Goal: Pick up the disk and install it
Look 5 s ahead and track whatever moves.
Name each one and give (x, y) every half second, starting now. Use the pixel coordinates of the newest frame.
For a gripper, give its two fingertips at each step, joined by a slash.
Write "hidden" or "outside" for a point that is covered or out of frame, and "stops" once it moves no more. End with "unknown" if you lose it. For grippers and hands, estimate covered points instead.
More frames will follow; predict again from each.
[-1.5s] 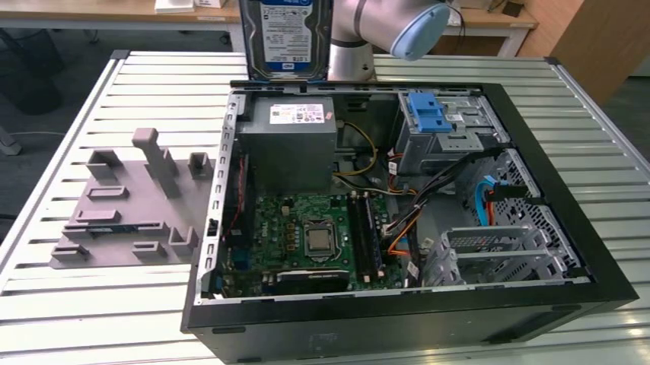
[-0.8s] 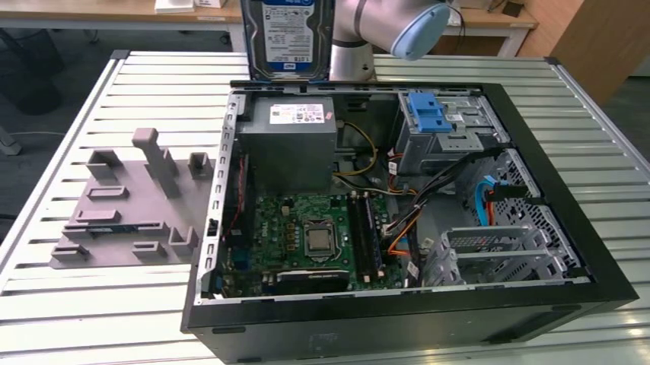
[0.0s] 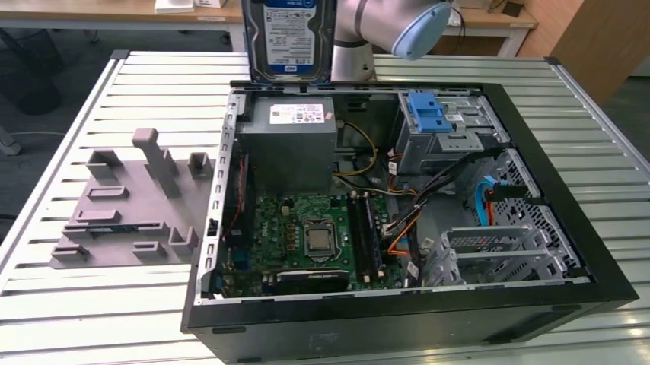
hard disk in blue caddy: (290, 26) (293, 28) (295, 30) (297, 32) (299, 34) (300, 36) (303, 38) (306, 39) (310, 40) (315, 40) (319, 41)
gripper: outside/(262, 4) outside/(265, 4) outside/(268, 7) outside/(270, 9) (271, 1)/(270, 12) (272, 3)/(271, 14) (274, 5)/(273, 17) (277, 6)/(276, 18) (282, 7)/(282, 19) (287, 8)/(286, 20) (290, 8)/(290, 20)

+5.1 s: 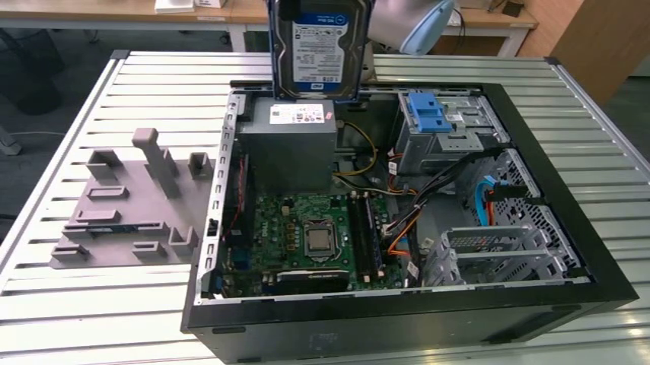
hard disk in blue caddy: (320, 42) (322, 43) (324, 44) (326, 46) (329, 46) (334, 47) (340, 48) (343, 50) (346, 52) (349, 54) (351, 56)
gripper: (291, 8)/(291, 20) (293, 10)/(293, 22) (295, 12)/(295, 24) (297, 14)/(297, 26) (299, 15)/(299, 27) (304, 16)/(304, 28) (311, 16)/(311, 29) (316, 17)/(317, 30) (319, 19)/(319, 32) (320, 22)/(321, 35) (321, 24)/(322, 38)

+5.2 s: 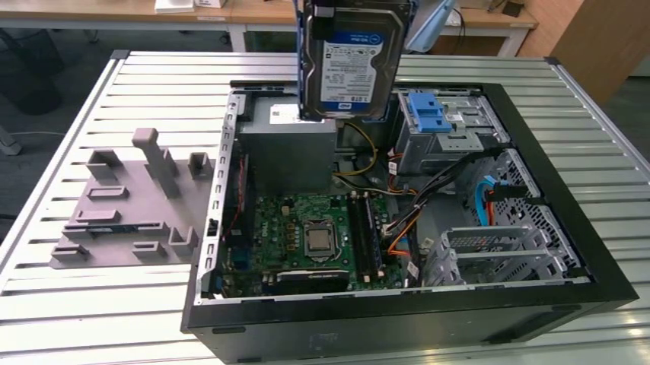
hard disk in blue caddy: (352, 57) (355, 60) (357, 62) (360, 65) (362, 67) (365, 69) (367, 72) stops
gripper: (322, 25)/(322, 39) (323, 28)/(324, 42) (325, 30)/(326, 44) (327, 32)/(328, 47) (329, 35)/(330, 49) (332, 37)/(332, 52) (334, 39)/(334, 54) stops

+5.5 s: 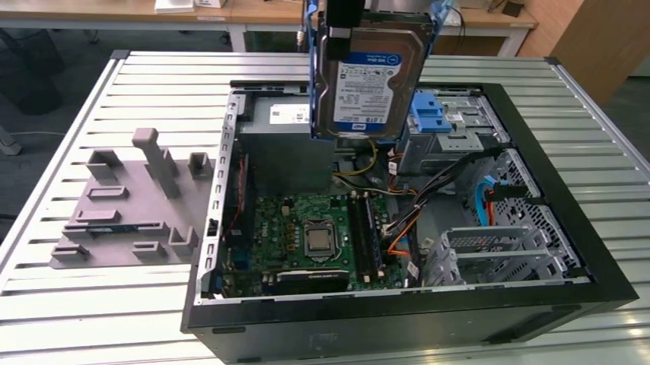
hard disk in blue caddy: (370, 77) (371, 85) (378, 89) (385, 92) (389, 92) (391, 94) (392, 95) (393, 98) (397, 102) (400, 106) (404, 110)
gripper: (337, 44)/(337, 59) (338, 51)/(339, 67) (343, 58)/(343, 74) (354, 60)/(355, 76) (355, 60)/(357, 76) (355, 60)/(357, 76) (356, 61)/(357, 77) (357, 65)/(359, 82) (358, 72)/(360, 90) (363, 74)/(365, 92) (369, 76)/(371, 94)

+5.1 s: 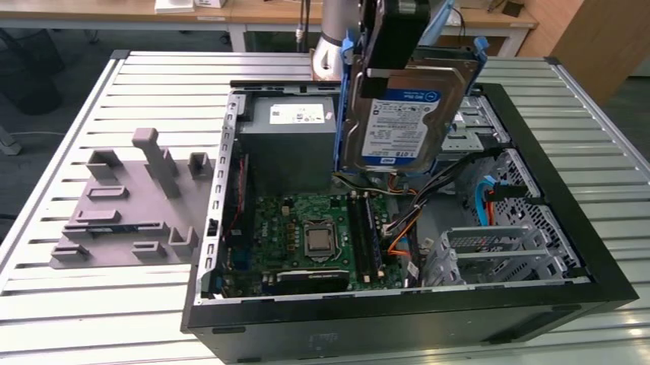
hard disk in blue caddy: (404, 111) (408, 121) (411, 132) (416, 140) (429, 141) (434, 144) (437, 152) (441, 160) (451, 165) (457, 169) (461, 172)
gripper: (369, 77)/(372, 95) (371, 86)/(374, 105) (374, 97)/(377, 118) (378, 105)/(382, 126) (394, 106)/(398, 127) (397, 108)/(401, 130) (399, 118)/(403, 141) (401, 126)/(406, 149) (413, 131)/(418, 154) (417, 136)/(423, 160) (422, 139)/(429, 162)

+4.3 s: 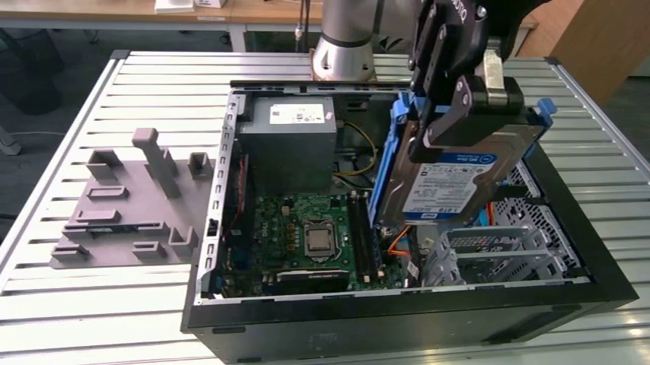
hard disk in blue caddy: (456, 167) (460, 171) (465, 174) (470, 176) (470, 176) (471, 176) (471, 176) (472, 176) (480, 177) (486, 179) (493, 182)
gripper: (416, 134)/(422, 157) (420, 138)/(426, 162) (425, 140)/(432, 164) (432, 143)/(439, 168) (432, 144)/(440, 168) (432, 144)/(440, 168) (433, 144)/(440, 168) (434, 144)/(441, 168) (443, 144)/(451, 168) (445, 147)/(454, 171) (455, 150)/(464, 174)

